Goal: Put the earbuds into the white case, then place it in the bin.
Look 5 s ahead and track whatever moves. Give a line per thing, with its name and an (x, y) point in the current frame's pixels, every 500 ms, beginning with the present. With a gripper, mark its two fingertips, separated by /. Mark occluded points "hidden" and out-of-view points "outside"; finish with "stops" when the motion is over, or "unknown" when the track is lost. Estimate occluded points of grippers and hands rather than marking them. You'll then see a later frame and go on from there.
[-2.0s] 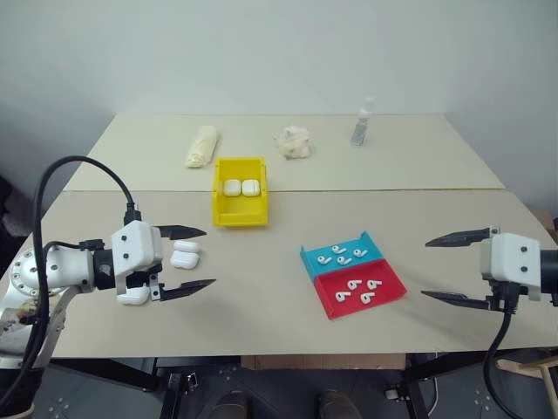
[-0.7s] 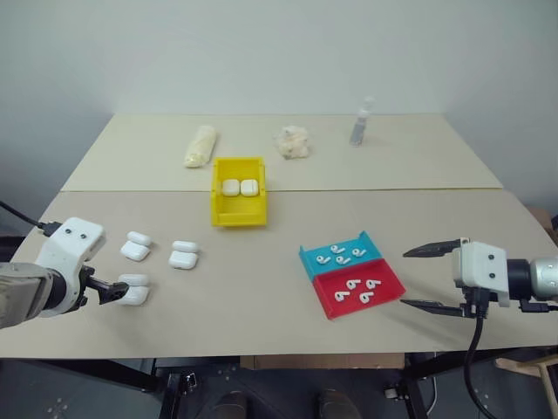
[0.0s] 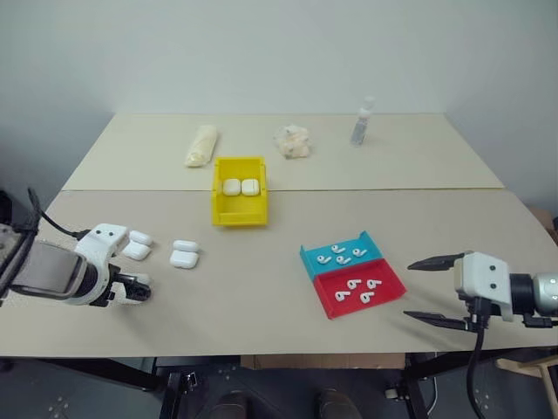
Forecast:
white earbud case: (134, 289) (134, 289) (135, 289) (142, 277) (177, 229) (246, 220) (261, 238) (262, 241) (263, 243) stops
left gripper: (127, 268)/(150, 292) (129, 271)/(153, 294) (132, 275)/(155, 295) (133, 270)/(157, 285) (165, 224)/(194, 244) (235, 214)/(264, 237) (251, 231)/(279, 257) (251, 233)/(280, 259) (252, 235)/(280, 260) stops
right gripper: (406, 267)/(403, 312) (410, 269)/(404, 314) (411, 272)/(405, 316) (412, 268)/(406, 312) (413, 247)/(412, 294) (391, 242)/(406, 290) (371, 252)/(391, 292) (369, 261)/(382, 292) (367, 267)/(379, 293) (366, 272)/(377, 292) (367, 275)/(375, 289)

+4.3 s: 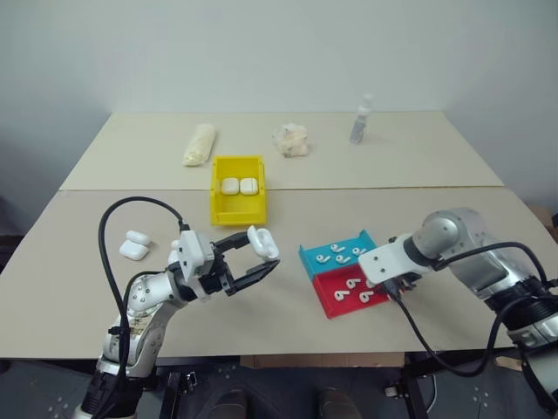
white earbud: (374, 284) (371, 284) (367, 284) (364, 284) (364, 284) (364, 284) (364, 284) (364, 284) (363, 283) stops
white earbud: (353, 284) (349, 288) (344, 292) (341, 296) stops
right gripper: (366, 271)/(378, 292) (367, 274)/(376, 290) (367, 277)/(374, 288) (368, 279)/(372, 286) (366, 276)/(372, 286) (364, 273)/(372, 285) (360, 273)/(370, 286) (358, 274)/(368, 288) (358, 275)/(366, 287) stops

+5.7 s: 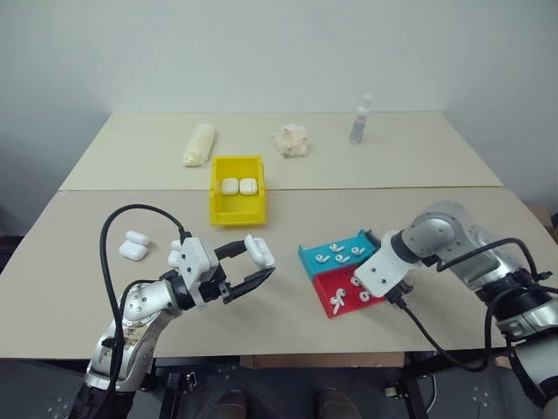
white earbud case: (259, 251) (257, 252) (258, 252) (258, 252) (258, 252) (272, 244) (289, 233) (305, 224) (306, 222) (306, 222) (290, 235)
white earbud: (357, 280) (357, 280) (357, 280) (357, 280) (357, 280) (364, 245) (373, 202) (374, 155) (323, 191) (309, 203) (292, 220)
left gripper: (249, 244)/(275, 268) (248, 245)/(273, 269) (248, 245)/(273, 269) (248, 245)/(273, 269) (248, 245)/(273, 269) (261, 236)/(287, 263) (278, 225)/(306, 256) (294, 214)/(323, 252) (295, 210)/(324, 251) (295, 210)/(323, 251) (279, 224)/(306, 260)
right gripper: (356, 275)/(362, 285) (351, 275)/(361, 285) (350, 275)/(361, 285) (350, 275)/(361, 285) (351, 278)/(359, 284) (359, 240)/(363, 251) (368, 193)/(367, 209) (372, 141)/(368, 163) (319, 179)/(317, 200) (305, 192)/(303, 211) (310, 202)/(310, 220)

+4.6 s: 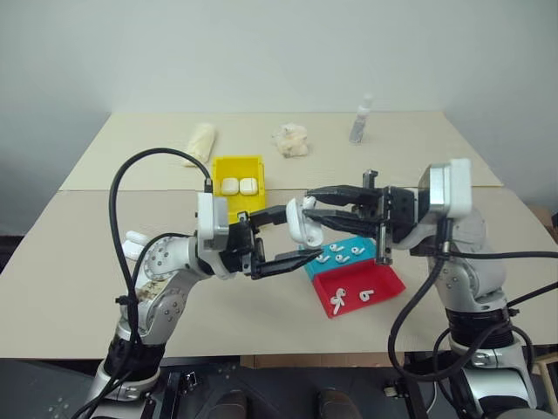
white earbud case: (305, 223) (286, 238) (267, 252) (256, 262) (256, 264) (255, 264) (255, 264) (257, 260) (270, 239) (309, 208) (320, 208)
white earbud: (308, 205) (288, 223) (269, 241) (258, 253) (257, 255) (256, 255) (256, 255) (258, 251) (272, 229) (311, 197) (323, 196)
white earbud: (323, 259) (323, 259) (323, 259) (323, 259) (323, 259) hidden hidden hidden (328, 202) (361, 144) (351, 183)
left gripper: (293, 212)/(323, 251) (275, 228)/(302, 262) (257, 243)/(282, 274) (247, 253)/(270, 281) (247, 256)/(271, 283) (247, 256)/(270, 283) (247, 256)/(270, 282) (248, 252)/(272, 279) (260, 231)/(287, 259) (296, 200)/(329, 232) (306, 199)/(339, 236)
right gripper: (305, 193)/(303, 212) (311, 204)/(312, 222) (317, 215)/(322, 232) (315, 232)/(324, 246) (309, 248)/(319, 261) (307, 251)/(317, 262) (308, 252)/(317, 262) (311, 246)/(316, 253) (324, 196)/(326, 208) (362, 132)/(354, 150) (355, 172)/(344, 189)

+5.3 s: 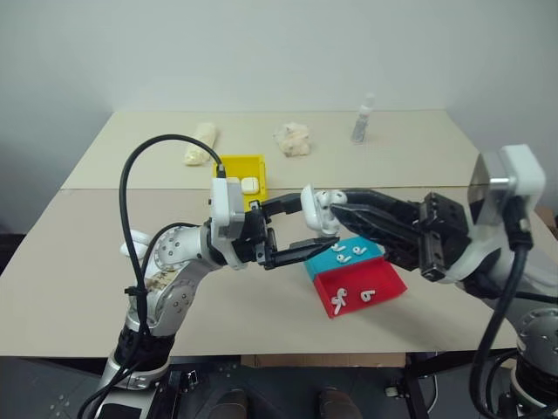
white earbud case: (321, 210) (321, 211) (316, 218) (332, 223) (337, 224) (331, 220) (331, 218) (329, 214) (301, 196) (244, 185) (242, 200)
white earbud: (323, 199) (324, 200) (320, 208) hidden (337, 214) (332, 210) (332, 207) hidden hidden hidden hidden
white earbud: (336, 202) (330, 218) (325, 226) (339, 232) hidden hidden hidden hidden hidden hidden hidden
left gripper: (308, 201)/(340, 238) (308, 202)/(340, 239) (307, 208)/(333, 243) (320, 212)/(347, 245) (326, 214)/(350, 246) (320, 210)/(345, 242) (320, 207)/(345, 239) (319, 204)/(340, 236) (291, 186)/(314, 211) (230, 180)/(259, 184) (220, 198)/(256, 206)
right gripper: (340, 191)/(330, 207) (331, 205)/(324, 225) (347, 197)/(340, 220) (316, 207)/(316, 216) (307, 225)/(307, 229) (316, 221)/(316, 225) (308, 219)/(308, 222) (311, 216)/(312, 220) (345, 183)/(346, 187) (360, 220)/(360, 224) (371, 238)/(371, 241)

